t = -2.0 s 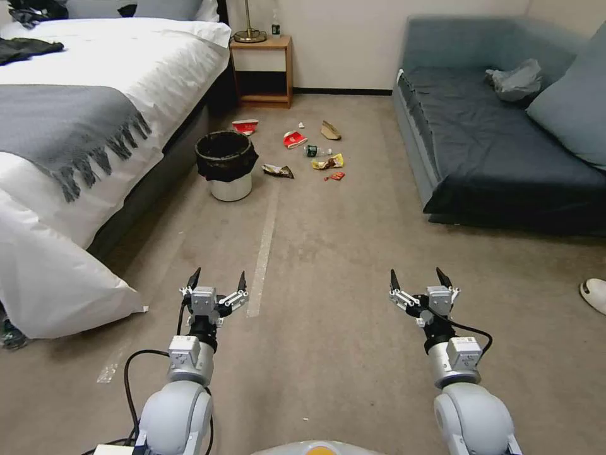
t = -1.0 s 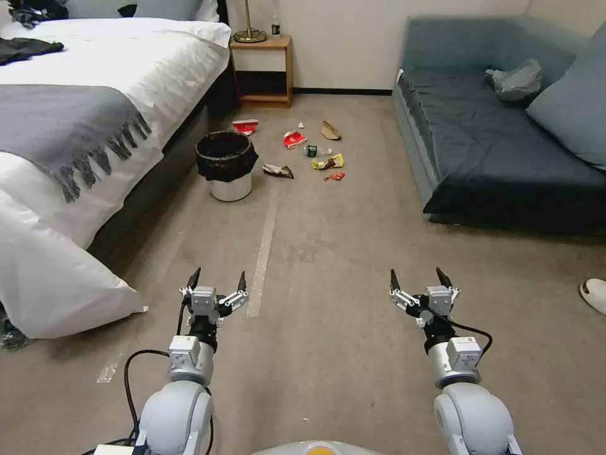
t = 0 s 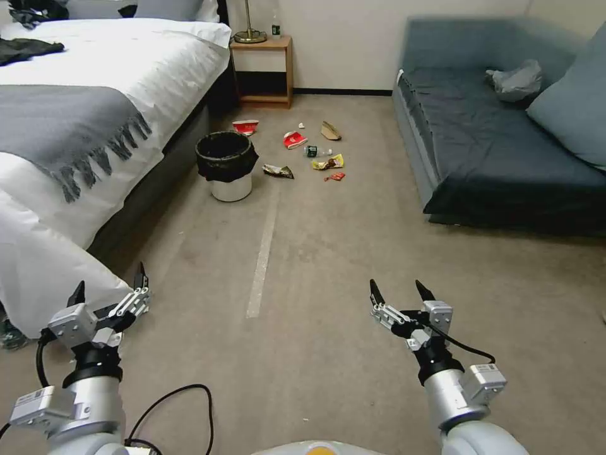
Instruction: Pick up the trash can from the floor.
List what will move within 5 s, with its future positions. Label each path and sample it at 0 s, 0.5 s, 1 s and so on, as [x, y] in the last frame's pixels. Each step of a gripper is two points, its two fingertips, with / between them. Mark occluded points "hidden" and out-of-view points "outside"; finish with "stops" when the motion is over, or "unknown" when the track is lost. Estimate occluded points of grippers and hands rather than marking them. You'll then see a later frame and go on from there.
white trash can with black liner: [226, 166] [231, 165] [237, 165] [246, 164] [253, 163] [253, 163] [253, 163] [253, 168] [252, 173] [249, 184] [245, 199]

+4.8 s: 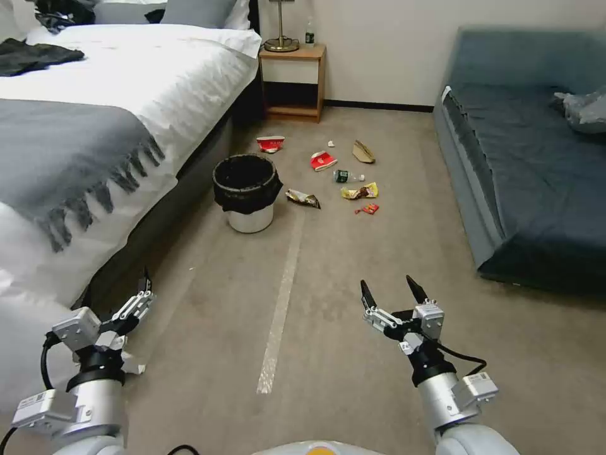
white trash can with black liner: [247, 193] [242, 209] [238, 225] [233, 244] [226, 265] [220, 284] [219, 289] stops
robot's left gripper: [89, 283]/[144, 263] [91, 286]/[145, 266] [91, 286]/[145, 266] [91, 287]/[145, 267] [91, 286]/[146, 267] [92, 286]/[146, 267] [92, 287]/[146, 267] [90, 276]/[141, 255] [120, 271]/[162, 253] [137, 271]/[175, 255] [155, 284]/[191, 270]
robot's right gripper: [408, 276]/[364, 281] [408, 276]/[364, 281] [408, 276]/[364, 281] [408, 276]/[364, 281] [408, 275]/[364, 280] [408, 276]/[364, 280] [408, 277]/[364, 281] [393, 265]/[351, 272] [390, 263]/[350, 270] [389, 261]/[349, 268] [391, 259]/[351, 265]

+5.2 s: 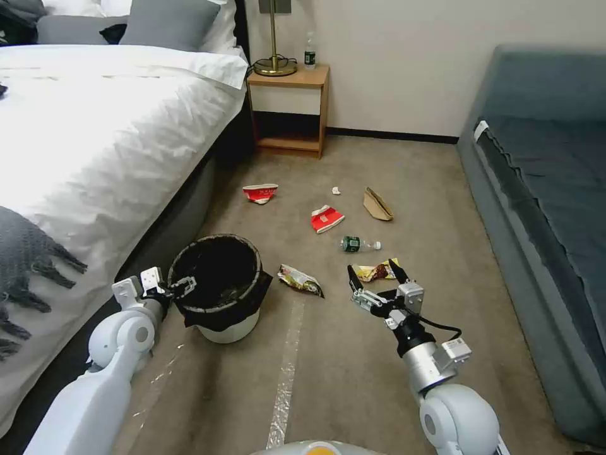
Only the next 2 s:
white trash can with black liner: [219, 289] [219, 291] [220, 291] [225, 282] [230, 272]
robot's left gripper: [165, 285]/[194, 273] [175, 283]/[185, 279] [174, 281]/[176, 280] [166, 266]/[169, 265] [178, 255]/[181, 254]

